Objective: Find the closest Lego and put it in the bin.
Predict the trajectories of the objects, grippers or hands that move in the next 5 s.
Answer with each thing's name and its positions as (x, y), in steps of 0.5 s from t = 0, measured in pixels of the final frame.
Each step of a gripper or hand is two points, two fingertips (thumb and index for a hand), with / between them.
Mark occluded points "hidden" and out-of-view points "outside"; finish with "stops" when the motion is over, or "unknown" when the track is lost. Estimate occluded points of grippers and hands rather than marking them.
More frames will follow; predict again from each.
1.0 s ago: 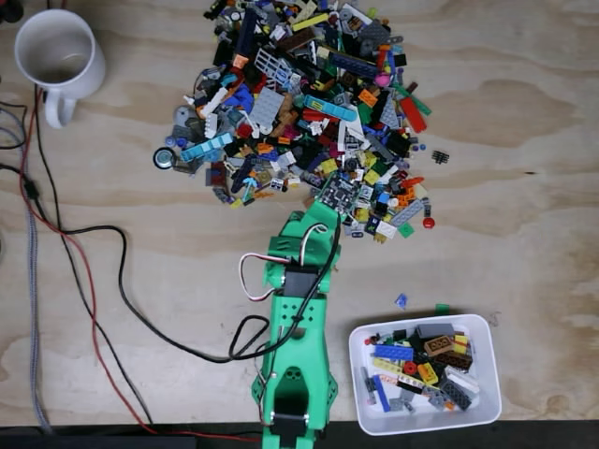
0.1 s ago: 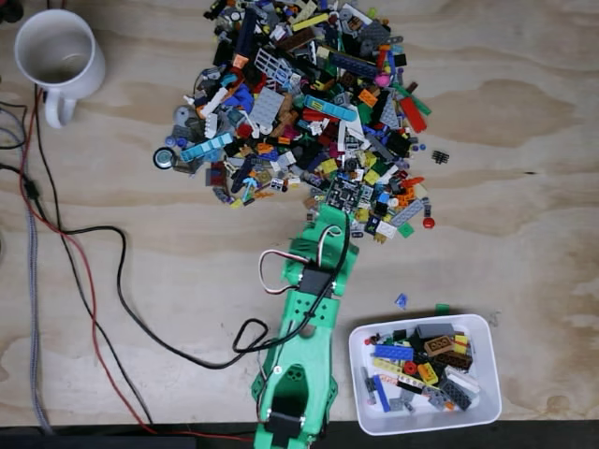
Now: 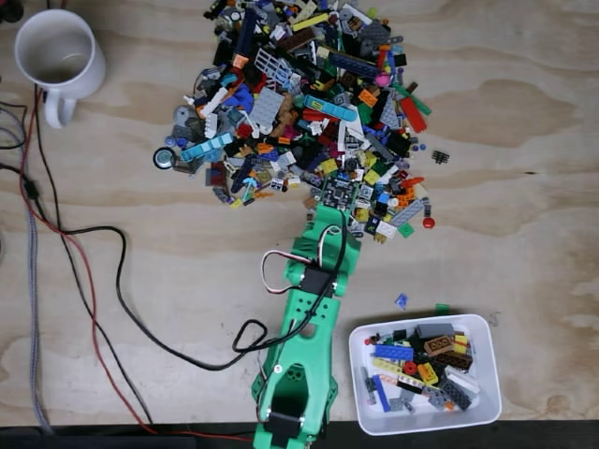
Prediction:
human hand: outside (84, 447)/(109, 441) (69, 447)/(91, 436) (66, 445)/(88, 435) (89, 445)/(114, 443) (75, 447)/(95, 437) (73, 440)/(95, 425) (69, 445)/(91, 433) (64, 439)/(84, 422) outside (61, 433)/(81, 417)
gripper: (332, 233)/(330, 241) (322, 217)/(324, 226) (335, 212)/(337, 221) (329, 206)/(329, 207) (337, 203)/(337, 203) (341, 196)/(343, 207) (339, 191)/(341, 199) (337, 187)/(337, 187) (337, 183)/(337, 196) (334, 189)/(331, 202) (326, 188)/(321, 199)

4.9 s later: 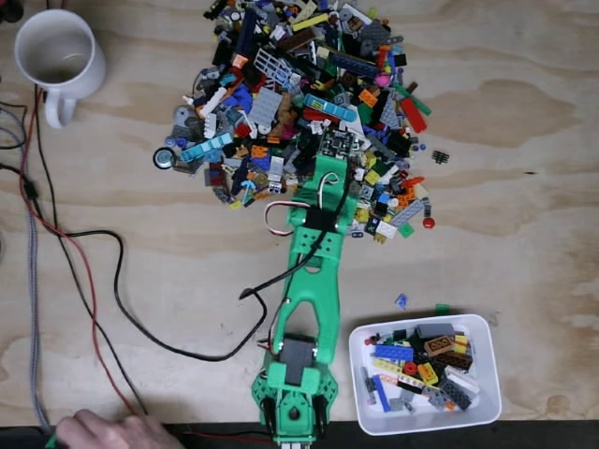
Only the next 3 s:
human hand: (60, 435)/(80, 418) (66, 426)/(86, 411) (73, 418)/(92, 404) (77, 412)/(96, 400) outside outside outside
gripper: (331, 193)/(326, 204) (317, 189)/(313, 201) (332, 181)/(327, 195) (326, 185)/(324, 194) (320, 184)/(319, 187) (364, 221)/(361, 224) (404, 353)/(400, 353)

